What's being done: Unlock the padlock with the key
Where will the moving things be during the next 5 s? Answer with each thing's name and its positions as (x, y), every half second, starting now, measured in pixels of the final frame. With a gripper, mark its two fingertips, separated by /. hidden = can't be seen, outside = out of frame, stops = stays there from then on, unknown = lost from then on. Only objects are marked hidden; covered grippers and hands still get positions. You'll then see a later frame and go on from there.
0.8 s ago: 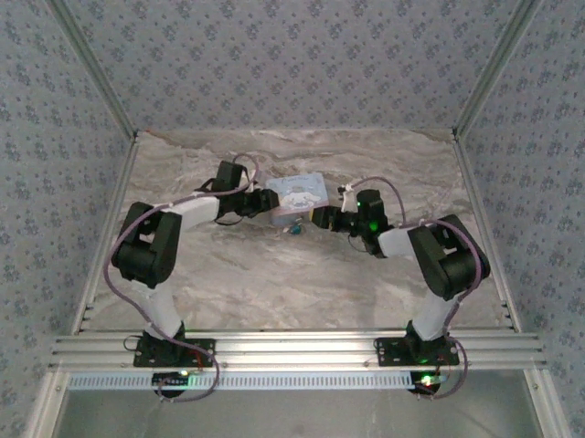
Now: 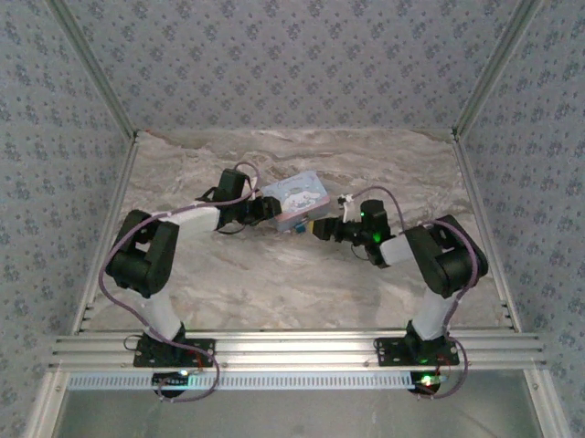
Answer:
small teal padlock: (301, 227) (301, 227) (302, 228) (301, 228) (301, 228) (302, 228) (308, 225) (317, 221) (330, 228) (340, 255) (345, 281)
small silver key: (292, 231) (292, 231) (292, 231) (293, 232) (295, 233) (298, 233) (305, 230) (315, 227) (327, 233) (336, 262) (341, 288)
robot's left gripper: (271, 216)/(281, 211) (271, 216)/(281, 211) (271, 216)/(281, 211) (271, 216)/(281, 211) (271, 216)/(281, 211) (271, 216)/(281, 211) (271, 218)/(281, 212) (264, 220)/(280, 212) (230, 205)/(253, 196) (205, 204)/(231, 193) (204, 205)/(230, 193)
robot's right gripper: (310, 223)/(321, 222) (301, 223)/(311, 221) (299, 224)/(307, 223) (301, 224)/(305, 223) (304, 223)/(304, 223) (307, 222)/(307, 222) (312, 217)/(312, 217) (323, 217)/(323, 217) (334, 217)/(334, 217) (347, 260)/(347, 260) (350, 281)/(350, 281)

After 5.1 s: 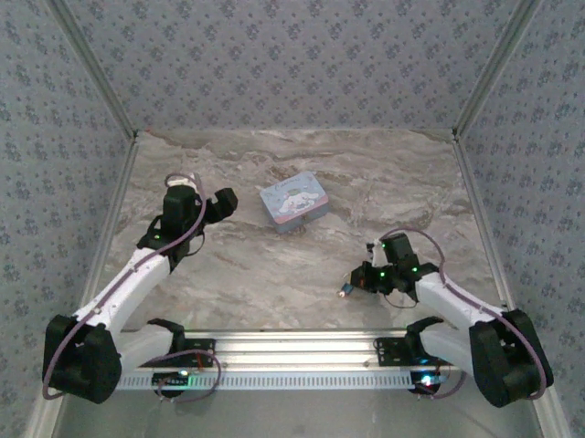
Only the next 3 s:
robot's left gripper: (204, 205)/(230, 194) (200, 208)/(226, 195) (166, 199)/(194, 184) (144, 209)/(176, 196) (153, 215)/(185, 207) (161, 212)/(192, 206) (169, 214)/(199, 211)
robot's right gripper: (350, 281)/(350, 281) (349, 264)/(357, 267) (373, 217)/(393, 223) (400, 207)/(431, 216) (394, 212)/(425, 217) (389, 209)/(420, 210) (390, 209)/(421, 210)

